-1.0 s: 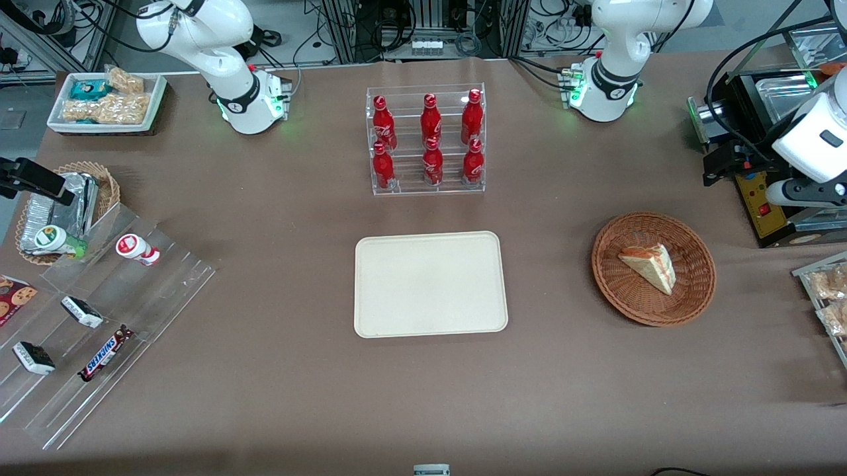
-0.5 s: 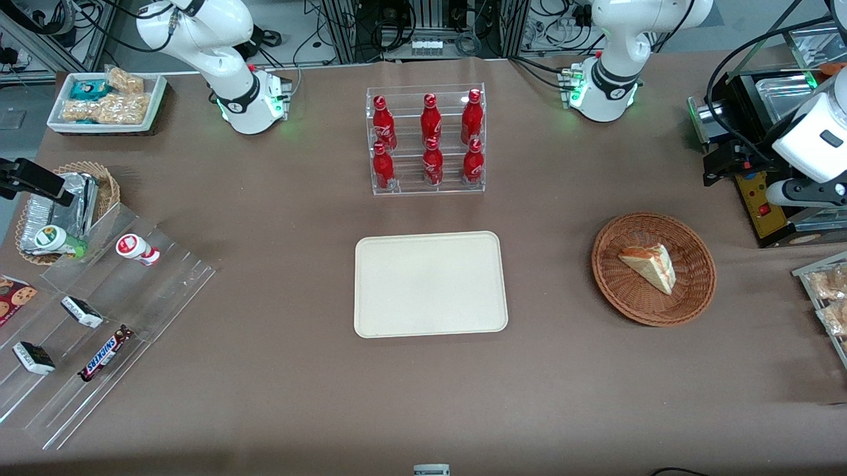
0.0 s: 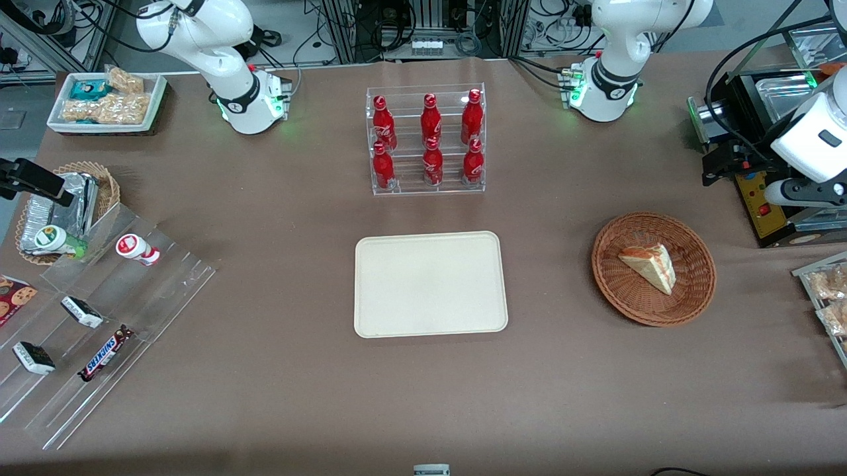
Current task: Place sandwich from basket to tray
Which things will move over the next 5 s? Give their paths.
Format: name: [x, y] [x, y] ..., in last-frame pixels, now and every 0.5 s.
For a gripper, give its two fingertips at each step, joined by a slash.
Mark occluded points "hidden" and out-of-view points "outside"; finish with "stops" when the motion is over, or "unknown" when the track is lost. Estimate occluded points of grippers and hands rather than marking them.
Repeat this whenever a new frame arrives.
triangular sandwich: [651, 266] [651, 266] [651, 266] [651, 266] [651, 266] [641, 269] [545, 272] [449, 284] [435, 286] stops
gripper: [706, 181]/[764, 183] [673, 208]/[722, 209] [647, 242]/[687, 236] [661, 271]/[681, 242] [654, 273]/[663, 247] [650, 266]/[654, 259] [548, 267]/[553, 262] [447, 270]/[452, 269] [429, 275]/[435, 275] [416, 279]/[441, 276] [464, 262]/[508, 251]

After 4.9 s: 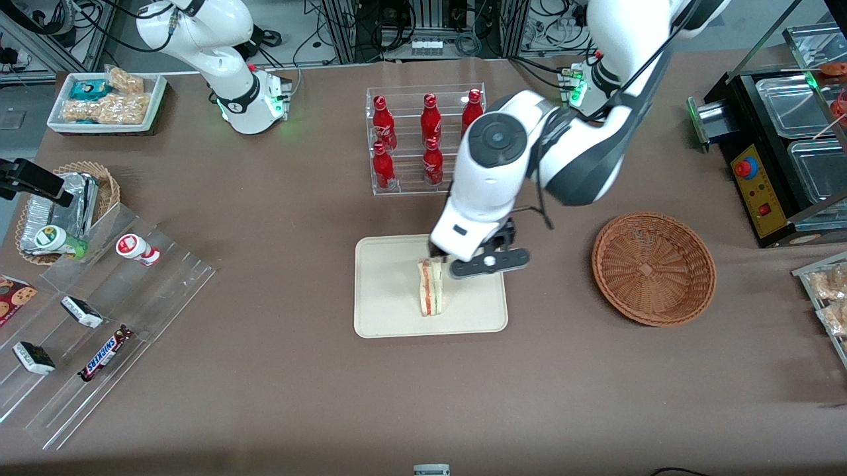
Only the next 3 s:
gripper: [444, 261]/[487, 253] [529, 270]/[573, 259] [603, 241]/[651, 236] [677, 216]/[731, 216] [712, 202]/[770, 203] [701, 196]/[756, 199] [701, 188]/[756, 191]

